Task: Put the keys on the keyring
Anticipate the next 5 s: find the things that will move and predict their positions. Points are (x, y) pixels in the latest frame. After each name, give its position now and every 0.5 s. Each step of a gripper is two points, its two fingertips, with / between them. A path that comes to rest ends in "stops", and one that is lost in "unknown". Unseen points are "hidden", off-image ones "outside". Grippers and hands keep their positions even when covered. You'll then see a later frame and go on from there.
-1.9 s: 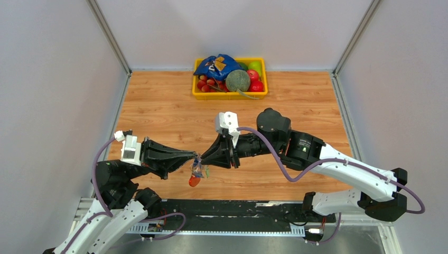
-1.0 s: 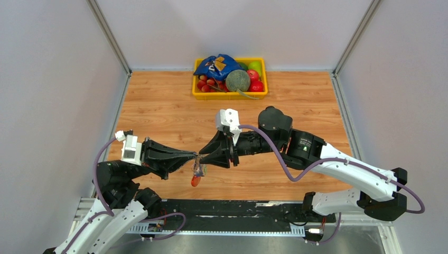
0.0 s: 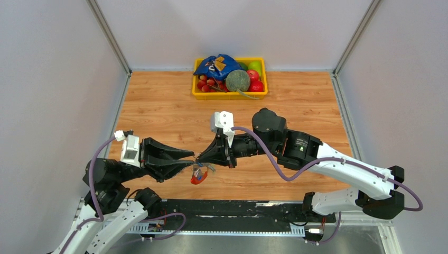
metal keyring holder with red handle and tagged keys: (199, 173) (202, 179) (199, 186) (201, 184) (198, 186) (198, 185) (199, 181) (201, 176) (202, 176) (199, 177) (198, 176)
robot's left gripper: (193, 153)/(194, 160) (191, 157)/(193, 169) (196, 160)/(196, 172) (197, 163)/(197, 171) (197, 165)/(198, 169) (198, 168)/(198, 168) (198, 165)/(198, 165) (197, 159)/(197, 159) stops
robot's right gripper: (199, 159)/(199, 159) (204, 168)/(204, 168) (202, 174)/(202, 174) (199, 173)/(199, 173) (199, 172)/(199, 172) (199, 172)/(199, 172) (201, 173)/(202, 165) (207, 165)/(208, 156) (204, 159)/(204, 153) (203, 162)/(203, 157) (200, 164)/(200, 160)

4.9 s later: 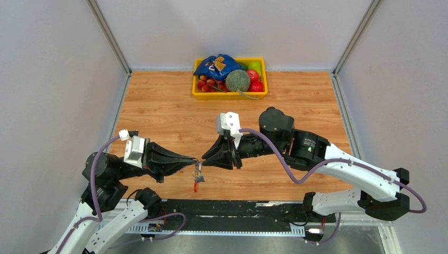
metal keyring holder with red handle and tagged keys: (198, 176) (197, 177) (197, 179) (192, 180) (191, 179) (193, 179) (192, 179) (192, 180) (191, 180) (190, 181) (202, 186)
robot's left gripper: (195, 159)/(195, 159) (195, 159)/(195, 159) (194, 161)/(194, 161) (194, 162)/(194, 162) (191, 162)/(191, 162) (191, 162)/(191, 162) (191, 162)/(191, 162) (191, 162)/(191, 162) (190, 163)/(190, 163) (189, 163)/(189, 163) (191, 164)/(191, 172)
robot's right gripper: (202, 163)/(202, 158) (199, 163)/(199, 163) (198, 167)/(198, 167) (196, 170)/(196, 170) (196, 172)/(196, 166) (201, 168)/(200, 160) (196, 170)/(195, 163) (194, 170)/(193, 163) (191, 169)/(190, 165) (190, 167)/(190, 167) (199, 172)/(199, 172)

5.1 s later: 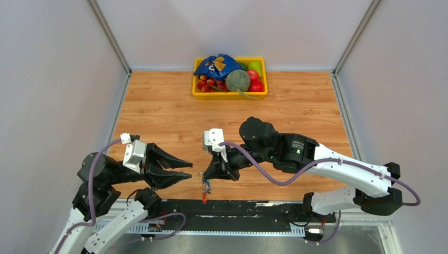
metal keyring holder with red handle and tagged keys: (205, 188) (204, 191) (201, 189) (199, 188) (199, 187) (199, 186) (200, 184) (201, 179) (199, 177) (194, 176) (194, 176)
robot's left gripper: (192, 164)/(192, 174) (197, 164)/(198, 174) (199, 167)/(199, 173) (199, 169)/(199, 171) (199, 170)/(199, 172) (198, 171)/(198, 171) (198, 166)/(198, 166) (198, 160)/(198, 160) stops
robot's right gripper: (204, 177)/(204, 177) (204, 181)/(204, 181) (200, 177)/(200, 177) (199, 176)/(199, 176) (199, 176)/(199, 176) (199, 175)/(199, 175) (203, 175)/(203, 166) (207, 164)/(208, 155) (204, 161)/(204, 156) (202, 163)/(202, 159) (202, 164)/(202, 160)

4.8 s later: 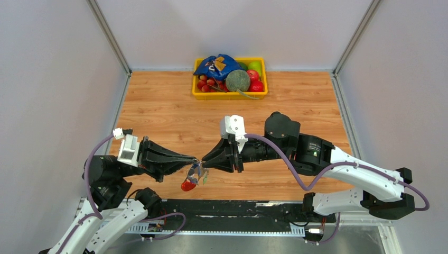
metal keyring holder with red handle and tagged keys: (193, 176) (195, 176) (196, 176) (186, 175) (196, 175) (200, 172) (199, 159) (199, 150) (199, 144) (200, 140) (203, 138)
robot's left gripper: (195, 158)/(195, 158) (195, 159)/(195, 159) (194, 158)/(194, 158) (194, 159)/(194, 159) (194, 159)/(194, 159) (196, 152)/(196, 152) (200, 139)/(200, 139) (197, 128)/(197, 128) (195, 121)/(195, 121) stops
robot's right gripper: (202, 164)/(202, 160) (199, 163)/(199, 162) (198, 164)/(198, 164) (194, 167)/(194, 167) (203, 167)/(203, 157) (218, 169)/(220, 153) (219, 175)/(222, 161) (209, 173)/(215, 158) (197, 168)/(204, 151) (195, 154)/(203, 143) (205, 144)/(206, 143)

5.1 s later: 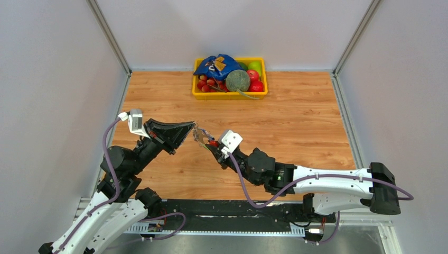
metal keyring holder with red handle and tagged keys: (204, 138) (210, 141) (222, 143) (234, 140) (227, 143) (221, 143) (221, 152) stops
robot's left gripper: (194, 122)/(194, 122) (194, 123)/(198, 126) (190, 122)/(196, 126) (188, 124)/(195, 127) (187, 126)/(194, 129) (186, 127)/(192, 130) (186, 127)/(193, 131) (185, 127)/(195, 131) (179, 122)/(195, 127) (171, 114)/(189, 120) unknown
robot's right gripper: (207, 144)/(208, 142) (215, 147)/(216, 145) (225, 149)/(227, 148) (235, 145)/(236, 144) (225, 145)/(226, 145) (222, 147)/(223, 147) (224, 149)/(229, 150) (232, 137)/(244, 136) (247, 124)/(265, 121) (255, 110)/(276, 109) unknown

